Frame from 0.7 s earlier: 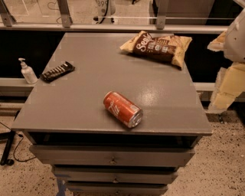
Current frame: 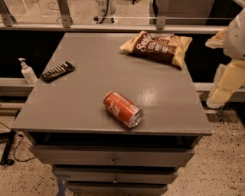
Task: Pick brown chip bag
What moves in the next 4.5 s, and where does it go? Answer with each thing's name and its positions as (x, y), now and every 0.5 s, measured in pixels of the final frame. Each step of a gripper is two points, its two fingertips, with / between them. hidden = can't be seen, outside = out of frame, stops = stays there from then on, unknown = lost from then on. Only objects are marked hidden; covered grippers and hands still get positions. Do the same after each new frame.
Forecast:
brown chip bag: (158, 48) (158, 48) (158, 48) (158, 48) (158, 48) (155, 46) (156, 46) (156, 45) (149, 37) (142, 23)
robot gripper with yellow fingers: (209, 105)/(206, 44) (202, 84)/(204, 31) (190, 73)/(197, 29) (177, 67)/(188, 33) (171, 59)/(181, 38) (172, 52)/(177, 44) (174, 51)/(176, 47) (175, 46)/(177, 43) (173, 26)/(174, 23) outside

